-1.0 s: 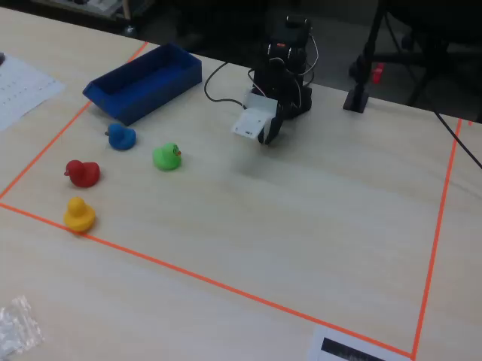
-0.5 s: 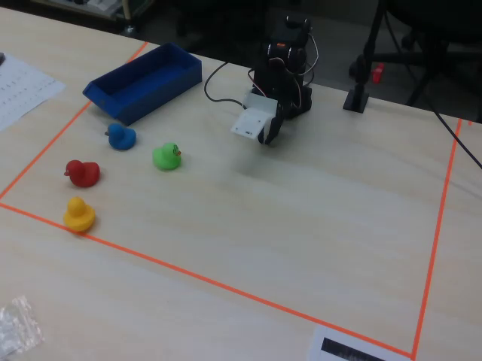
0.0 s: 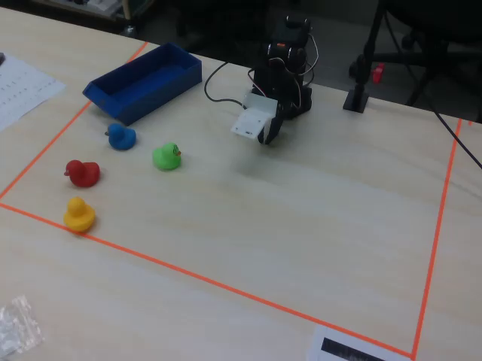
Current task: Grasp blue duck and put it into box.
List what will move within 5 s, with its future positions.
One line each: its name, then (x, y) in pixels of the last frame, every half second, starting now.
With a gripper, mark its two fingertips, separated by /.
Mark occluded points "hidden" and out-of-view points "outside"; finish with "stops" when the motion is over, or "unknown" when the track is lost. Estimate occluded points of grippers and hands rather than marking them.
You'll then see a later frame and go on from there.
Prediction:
gripper: (263, 144)/(264, 144) (263, 144)/(264, 144) (263, 144)/(264, 144) (247, 140)/(254, 143) (148, 84)/(152, 101) (128, 98)/(129, 116) (106, 97)/(102, 113) (106, 110)/(103, 129) (108, 121)/(106, 140) (113, 131)/(113, 151) (111, 132)/(111, 137)

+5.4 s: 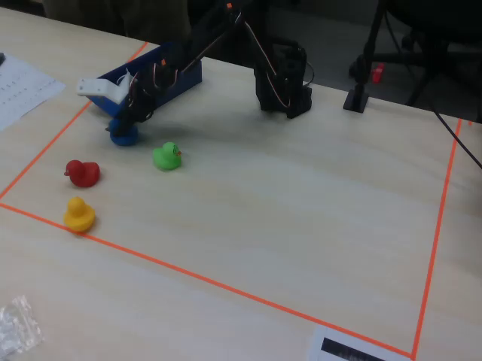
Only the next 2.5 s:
blue rubber duck: (123, 133) (127, 58) (145, 48) (156, 67) (156, 76) (156, 84)
gripper: (113, 132)/(112, 134) (103, 33)/(101, 34) (145, 53)/(144, 56) (140, 67)/(135, 78) (133, 70)/(133, 70) (249, 136)/(249, 136)

